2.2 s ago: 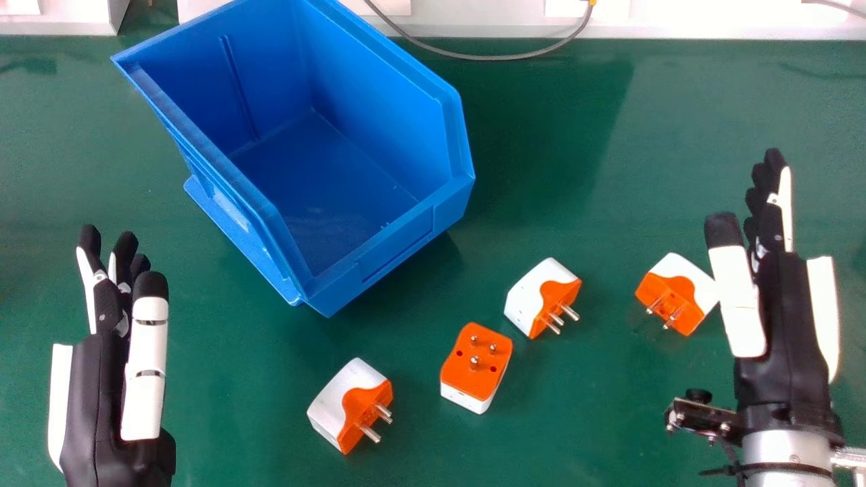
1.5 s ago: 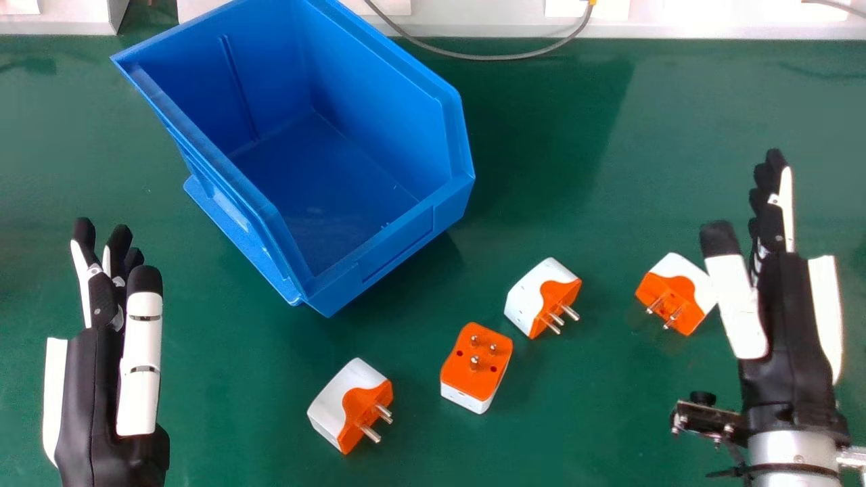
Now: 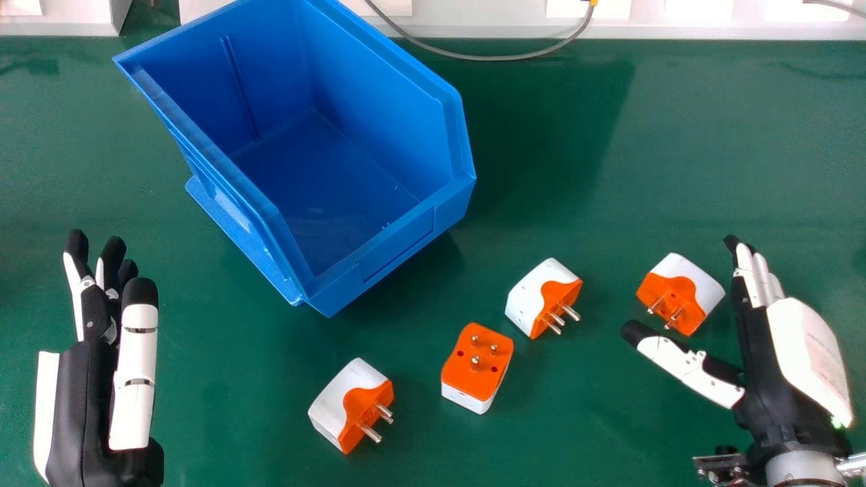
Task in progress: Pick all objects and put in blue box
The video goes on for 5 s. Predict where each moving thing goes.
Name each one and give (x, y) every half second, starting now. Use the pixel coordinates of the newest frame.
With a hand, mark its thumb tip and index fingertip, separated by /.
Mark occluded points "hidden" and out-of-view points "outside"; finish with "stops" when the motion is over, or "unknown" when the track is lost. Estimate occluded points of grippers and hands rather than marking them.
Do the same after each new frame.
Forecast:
white and orange plug adapter: (678, 294) (678, 294) (679, 293) (683, 290) (679, 287) (672, 290) (669, 288) (667, 286) (667, 284) (666, 277) (660, 273)
left robot hand: (139, 284)/(77, 235) (135, 281)/(73, 233) (130, 278)/(70, 230) (126, 276)/(66, 226) (123, 276)/(62, 226) (122, 274)/(60, 225) (119, 273)/(57, 224) (118, 272)/(56, 223) (118, 272)/(53, 222) (113, 279)/(49, 228) (107, 281)/(42, 233)
right robot hand: (629, 330)/(729, 241) (637, 323)/(723, 243) (647, 319)/(718, 246) (668, 329)/(716, 254) (680, 336)/(714, 268) (678, 335)/(709, 277) (658, 330)/(721, 244) (644, 324)/(725, 220) (641, 318)/(716, 219) (638, 315)/(698, 228) (637, 313)/(671, 245)

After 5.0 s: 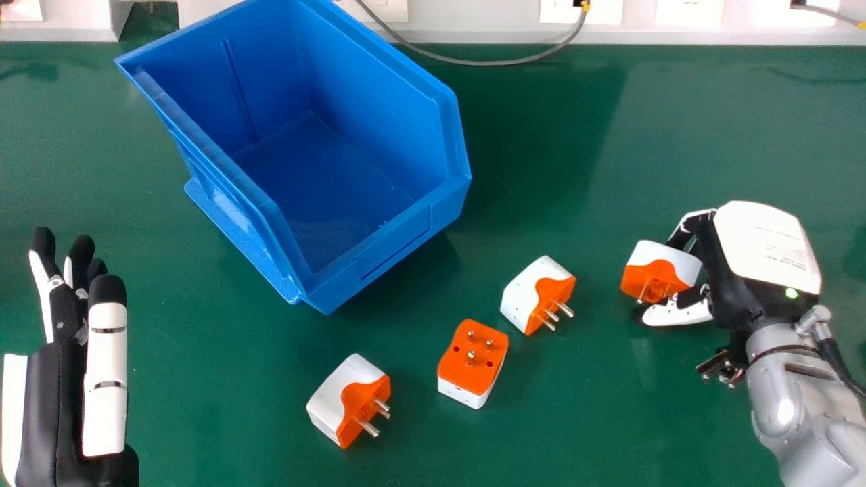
white and orange plug adapter: (660, 273) (656, 273) (649, 295) (631, 238) (534, 191) (457, 168) (379, 145) (315, 131) (309, 150) (315, 176) (350, 210)
left robot hand: (107, 281)/(42, 233) (115, 281)/(50, 234) (114, 285)/(50, 238) (114, 285)/(47, 239) (127, 284)/(60, 238) (132, 287)/(63, 240) (136, 291)/(66, 242) (139, 296)/(69, 247) (139, 307)/(67, 259) (141, 304)/(66, 256) (143, 297)/(67, 252)
right robot hand: (637, 313)/(671, 245) (633, 314)/(667, 245) (626, 338)/(659, 266) (599, 289)/(644, 202) (510, 252)/(548, 149) (443, 226)/(467, 125) (377, 200)/(386, 101) (324, 183)/(319, 86) (326, 200)/(311, 107) (322, 214)/(298, 110) (297, 211)/(276, 58)

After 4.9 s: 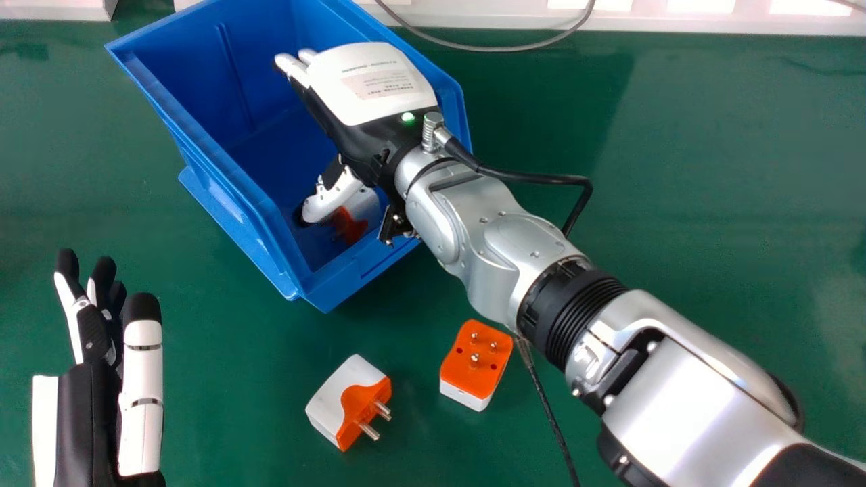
left robot hand: (142, 299)/(66, 254) (149, 291)/(71, 244) (158, 278)/(83, 228) (162, 270)/(87, 217) (154, 269)/(81, 218) (151, 270)/(77, 219) (148, 270)/(74, 220) (144, 270)/(70, 220) (131, 269)/(62, 218) stops
right robot hand: (299, 216)/(280, 62) (288, 189)/(262, 43) (311, 162)/(287, 13) (384, 188)/(401, 16) (503, 259)/(553, 92) (506, 285)/(555, 138) (510, 311)/(558, 184) (514, 330)/(560, 222) (517, 325)/(562, 227) stops

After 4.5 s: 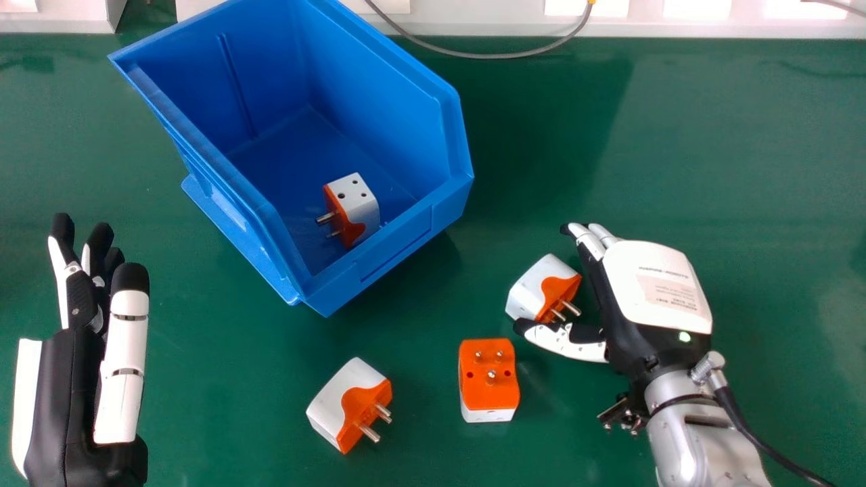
white and orange plug adapter: (544, 292) (541, 286) (540, 275) (538, 276) (533, 276) (476, 211) (379, 143) (307, 121) (303, 138) (311, 155) (296, 162)
left robot hand: (130, 269)/(62, 219) (131, 268)/(63, 217) (130, 267)/(64, 216) (131, 267)/(64, 215) (135, 267)/(64, 215) (140, 268)/(67, 217) (146, 268)/(71, 218) (147, 271)/(74, 220) (142, 278)/(70, 228) stops
right robot hand: (520, 326)/(564, 229) (516, 322)/(558, 228) (514, 313)/(555, 230) (510, 317)/(554, 241) (504, 323)/(547, 237) (451, 274)/(484, 158) (364, 215)/(379, 81) (306, 189)/(302, 65) (312, 200)/(302, 87) (320, 209)/(312, 99) (299, 194)/(298, 68)

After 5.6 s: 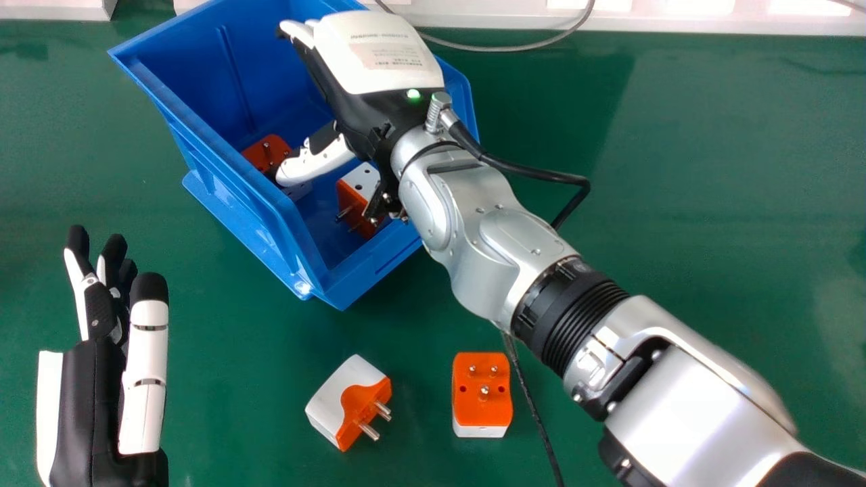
white and orange plug adapter: (480, 395) (480, 395) (480, 395) (480, 395) (480, 395) (480, 395) (480, 395) (480, 393) (479, 391) (477, 386) (478, 369)
left robot hand: (150, 279)/(77, 230) (153, 264)/(80, 212) (161, 257)/(87, 207) (160, 254)/(85, 205) (159, 251)/(83, 201) (156, 246)/(79, 195) (152, 243)/(75, 191) (149, 239)/(73, 186) (148, 237)/(73, 184) (145, 234)/(71, 180) (143, 231)/(67, 178)
right robot hand: (273, 176)/(281, 31) (260, 157)/(257, 0) (337, 180)/(371, 0) (424, 297)/(452, 122) (466, 394)/(482, 231) (472, 449)/(474, 305) (468, 436)/(466, 303) (465, 432)/(460, 302) (465, 433)/(458, 308) (462, 429)/(455, 311) (463, 414)/(466, 314)

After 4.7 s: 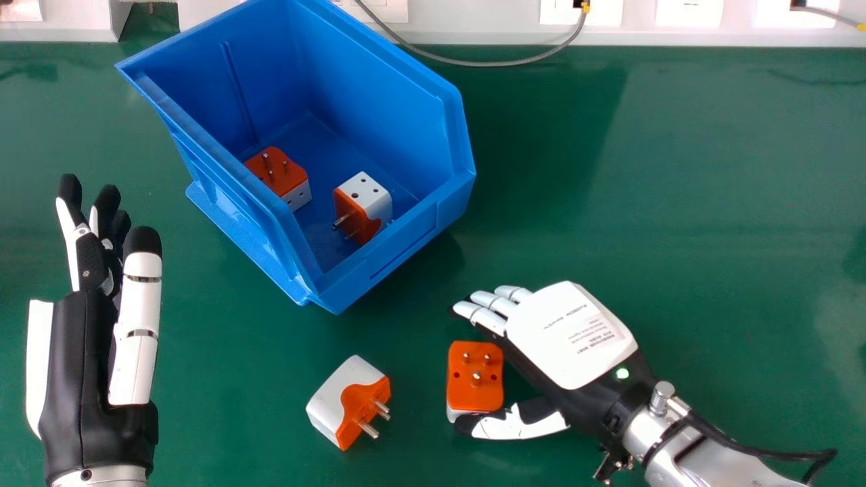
white and orange plug adapter: (475, 383) (480, 360) (478, 370) (484, 376) (442, 287) (363, 164) (303, 131) (321, 161) (311, 172) (306, 188) (303, 198)
left robot hand: (143, 233)/(69, 179) (142, 230)/(66, 177) (148, 230)/(69, 176) (149, 230)/(72, 177) (150, 234)/(75, 183) (151, 242)/(73, 192) (147, 257)/(69, 207) (147, 261)/(70, 211) (150, 266)/(73, 216) (155, 260)/(76, 209) (161, 252)/(84, 202)
right robot hand: (460, 425)/(453, 311) (465, 407)/(475, 315) (467, 419)/(474, 324) (479, 427)/(480, 327) (435, 344)/(440, 231) (356, 223)/(360, 105) (307, 184)/(299, 77) (334, 207)/(314, 110) (326, 218)/(309, 122) (303, 207)/(288, 95) (277, 183)/(262, 69)

